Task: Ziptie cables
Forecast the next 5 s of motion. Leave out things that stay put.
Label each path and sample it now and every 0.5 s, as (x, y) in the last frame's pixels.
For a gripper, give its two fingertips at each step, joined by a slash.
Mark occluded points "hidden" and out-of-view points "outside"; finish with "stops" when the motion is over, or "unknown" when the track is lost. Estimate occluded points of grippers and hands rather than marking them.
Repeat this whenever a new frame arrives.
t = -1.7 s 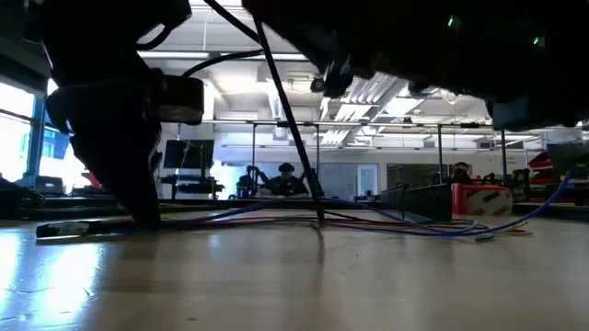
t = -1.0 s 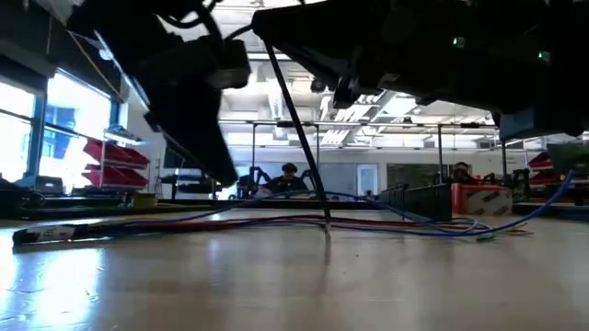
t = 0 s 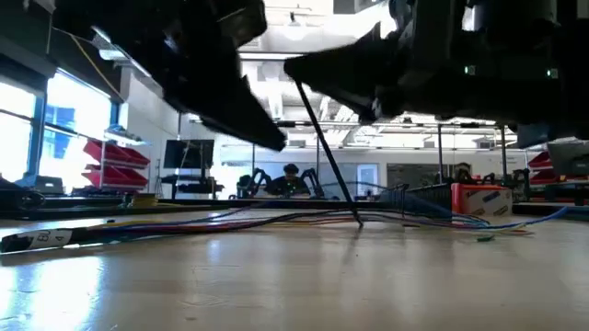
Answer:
black zip tie: (331, 160) (341, 159) (317, 152) (314, 149) (320, 161) (330, 159) (351, 175) (354, 184) (353, 186) stops
gray slotted cable duct: (417, 202) (417, 202) (417, 202) (417, 202) (417, 202) (435, 202) (440, 202) (440, 202) (429, 202) (436, 203) (447, 203)
left gripper: (279, 148)/(283, 139) (318, 117)/(324, 107) (332, 90)/(337, 81) (334, 80)/(338, 72) (339, 101)/(343, 94) (345, 95)/(349, 88) (361, 119)/(364, 113) (366, 134)/(370, 128) (369, 138)/(373, 132) (372, 140)/(375, 134) (374, 142)/(377, 136)
right gripper: (287, 71)/(286, 63) (298, 59)/(298, 50) (319, 55)/(320, 46) (356, 72)/(350, 51) (392, 161)/(386, 152) (430, 167)/(425, 163) (414, 129)/(408, 120) (356, 159)/(349, 154) (351, 200)/(342, 194) (347, 209)/(337, 203) (344, 211)/(332, 203)

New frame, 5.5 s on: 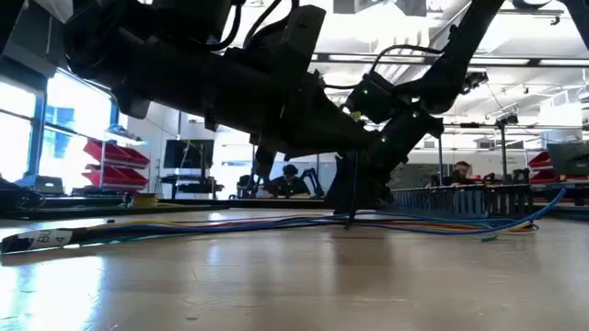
black zip tie: (354, 193) (358, 197) (362, 200) (366, 204) (375, 202) (383, 194) (391, 167) (391, 159) stops
left gripper: (375, 144)/(379, 138) (376, 144)/(380, 138) (377, 144)/(380, 138) (377, 144)/(381, 138) (387, 148)/(391, 141) (393, 138)/(396, 131) (387, 104)/(391, 97) (389, 98)/(392, 91) stops
right gripper: (341, 212)/(327, 204) (334, 213)/(322, 206) (326, 213)/(318, 208) (318, 213)/(314, 210) (329, 197)/(324, 193) (346, 180)/(342, 175) (379, 157)/(376, 152) (384, 145)/(383, 139) (376, 147)/(375, 140) (379, 139)/(377, 131) (386, 139)/(384, 131)

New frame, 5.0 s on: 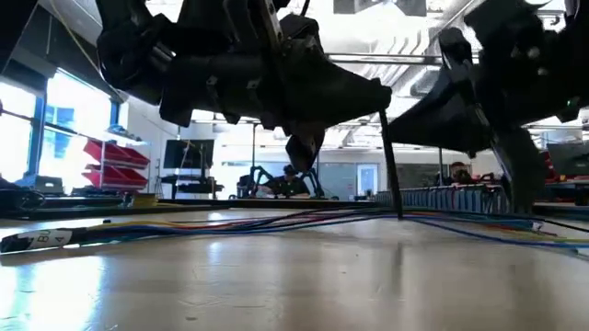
black zip tie: (390, 159) (387, 156) (387, 157) (387, 156) (387, 154) (385, 149) (384, 147) (385, 152) (388, 165) (388, 165) (391, 172)
left gripper: (387, 99)/(389, 91) (387, 99)/(389, 91) (386, 102)/(388, 94) (385, 101)/(387, 92) (384, 98)/(387, 89) (383, 97)/(387, 89) (384, 101)/(387, 93) (384, 104)/(387, 96) (383, 106)/(387, 97) (383, 106)/(387, 97) (379, 109)/(379, 90)
right gripper: (386, 139)/(384, 131) (378, 129)/(376, 120) (375, 131)/(373, 123) (380, 131)/(378, 123) (381, 130)/(380, 121) (377, 118)/(375, 109) (377, 115)/(375, 106) (377, 119)/(377, 105) (373, 142)/(376, 112) (370, 135)/(368, 123) (369, 112)/(369, 101)

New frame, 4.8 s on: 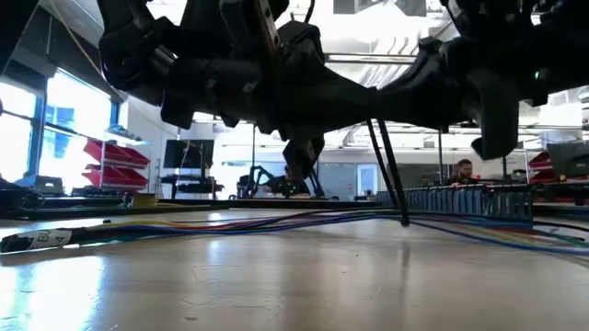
black zip tie: (386, 158) (398, 193) (407, 209) (410, 210) (407, 211) (403, 213) (387, 210) (374, 210) (373, 212) (377, 213) (372, 213)
left gripper: (383, 106)/(387, 97) (374, 114)/(368, 79) (360, 141)/(364, 117) (368, 158)/(381, 149) (381, 163)/(389, 157) (383, 169)/(388, 165) (375, 183)/(380, 179) (329, 196)/(347, 189) (337, 213)/(367, 187) (462, 240)/(482, 175) (330, 242)/(387, 200)
right gripper: (372, 112)/(371, 99) (365, 112)/(365, 103) (359, 103)/(359, 97) (358, 96)/(358, 90) (360, 103)/(359, 97) (362, 135)/(360, 127) (366, 153)/(364, 146) (365, 159)/(364, 153) stops

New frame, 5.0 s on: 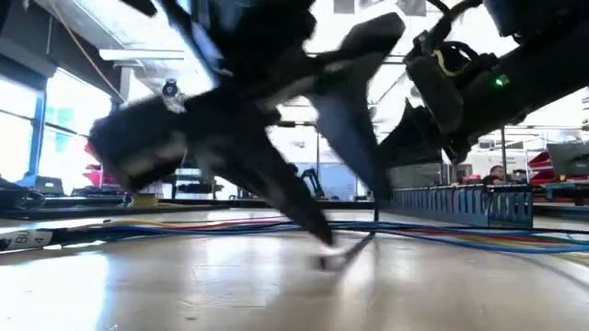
black zip tie: (372, 213) (376, 216) (396, 221) (396, 221) (393, 216) (388, 201) (374, 156) (365, 138) (366, 136) (366, 132) (367, 123)
bundle of multicolored cables: (300, 226) (300, 226) (300, 226) (300, 226) (300, 225) (300, 223) (300, 222) (302, 213) (303, 210) (304, 206) (304, 201)
left gripper: (330, 242)/(387, 200) (362, 264)/(420, 211) (440, 275)/(484, 222) (441, 277)/(481, 257) (452, 268)/(477, 247) (448, 227)/(460, 208) (392, 88)/(396, 78) (370, 66)/(374, 56) (372, 76)/(375, 66) (372, 74)/(375, 65) (372, 63)/(375, 53)
right gripper: (367, 163)/(365, 157) (369, 163)/(367, 157) (369, 163)/(367, 157) (369, 163)/(367, 157) (376, 152)/(374, 146) (380, 143)/(378, 136) (367, 138)/(364, 131) (356, 132)/(354, 126) (358, 125)/(356, 119) (354, 118)/(352, 110) (355, 113)/(353, 106)

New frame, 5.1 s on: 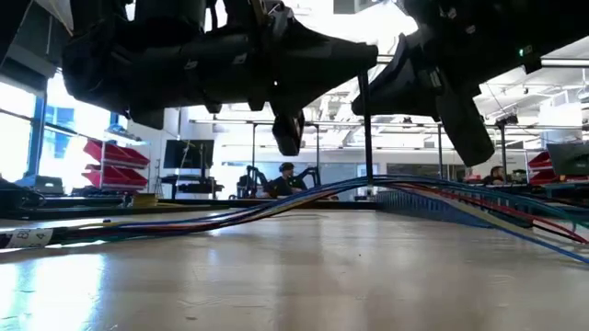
black zip tie: (367, 121) (367, 120) (367, 119) (367, 116) (365, 111) (363, 114) (360, 128) (361, 136) (360, 136) (358, 146) (350, 170)
bundle of multicolored cables: (304, 200) (304, 200) (304, 199) (304, 197) (304, 194) (304, 195) (304, 204) (304, 209) (304, 208) (303, 214) (300, 224)
left gripper: (372, 61)/(375, 51) (372, 61)/(375, 51) (372, 60)/(375, 50) (372, 60)/(376, 50) (373, 65)/(377, 55) (369, 75)/(373, 66) (361, 92)/(365, 83) (360, 97)/(364, 88) (360, 100)/(364, 90) (358, 113)/(362, 104) (353, 141)/(357, 132)
right gripper: (355, 112)/(353, 105) (357, 109)/(355, 101) (357, 104)/(355, 97) (355, 99)/(353, 91) (354, 87)/(353, 79) (352, 83)/(351, 74) (345, 93)/(344, 80) (345, 129)/(342, 114) (344, 133)/(341, 121) (342, 122)/(341, 111) (360, 146)/(354, 129)

